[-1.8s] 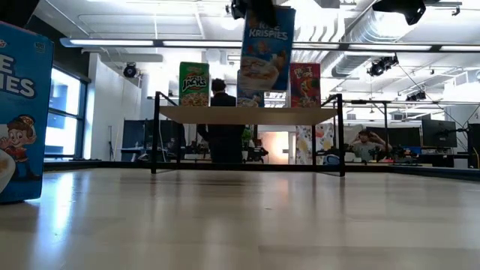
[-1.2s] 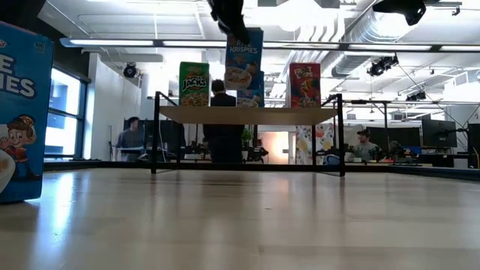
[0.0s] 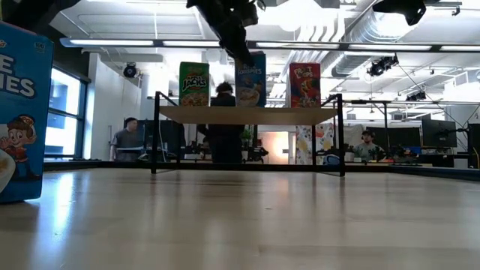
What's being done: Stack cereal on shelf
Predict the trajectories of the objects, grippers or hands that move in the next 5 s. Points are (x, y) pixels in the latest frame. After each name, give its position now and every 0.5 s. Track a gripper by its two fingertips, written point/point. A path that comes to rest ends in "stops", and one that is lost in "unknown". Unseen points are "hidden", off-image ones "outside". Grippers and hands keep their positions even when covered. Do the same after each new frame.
robot's left gripper: (252, 67)/(252, 64) (250, 71)/(250, 68) (251, 74)/(251, 71) (250, 74)/(250, 71) (250, 70)/(250, 66) (250, 49)/(252, 45) (253, 20)/(257, 10) outside outside outside outside
robot's right gripper: outside/(373, 8) outside/(373, 8) outside/(373, 8) outside/(373, 8) outside/(373, 8) outside/(373, 8) outside/(373, 8) outside/(373, 8) outside/(374, 9) outside outside

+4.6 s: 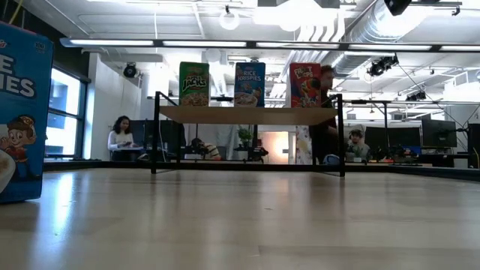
red Froot Loops box: hidden hidden hidden hidden hidden hidden hidden hidden hidden (451, 67) (340, 54)
robot's right gripper: outside outside outside outside outside outside outside outside outside outside (350, 19)/(352, 34)

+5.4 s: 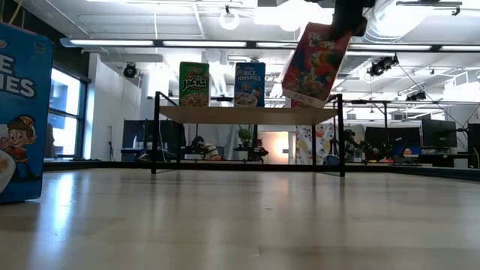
red Froot Loops box: (316, 65) (315, 54) (309, 54) (307, 61) (308, 63) (309, 66) (314, 77) (312, 81) stops
robot's right gripper: (332, 39)/(333, 48) (330, 31)/(329, 36) (320, 36)/(319, 40) (319, 43)/(317, 46) (319, 45)/(318, 48) (321, 48)/(319, 51) (325, 57)/(323, 59) (319, 62)/(317, 64) (318, 62)/(316, 64) (318, 63)/(315, 64) (316, 50)/(315, 52)

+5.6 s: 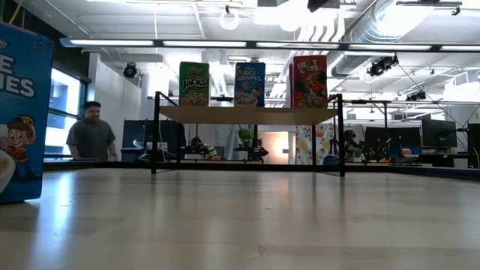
blue Rice Krispies box: (12, 112) (12, 112) (12, 112) (12, 112) (12, 112) (12, 112) (12, 112) (12, 112) (12, 112) (10, 107) (9, 103)
robot's right gripper: (311, 11)/(313, 14) outside outside outside outside outside stops

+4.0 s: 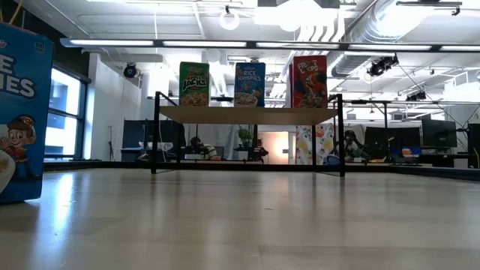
blue Rice Krispies box: (12, 112) (10, 107) (9, 103) (28, 87) (134, 27) (194, 26) (217, 32) (224, 29) (231, 26) (238, 23) (244, 19)
robot's left gripper: outside outside outside outside outside (179, 3)/outside (206, 16)/(205, 5) (219, 17)/(219, 8) (223, 8)/outside (224, 7)/outside (233, 2)/outside

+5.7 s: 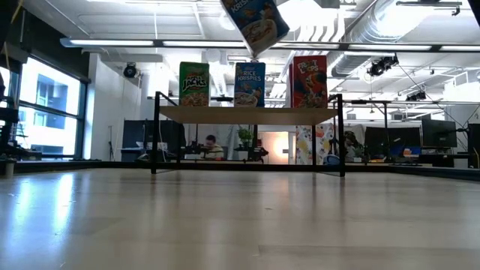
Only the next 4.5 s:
blue Rice Krispies box: (253, 15) (253, 15) (253, 15) (252, 15) (249, 15) (248, 15) (250, 17) (250, 21) (248, 25) (246, 30)
robot's left gripper: outside outside outside (238, 0)/outside outside outside outside outside outside outside
robot's right gripper: outside outside outside outside outside outside outside outside (258, 2)/(259, 9) (251, 1)/(251, 10)

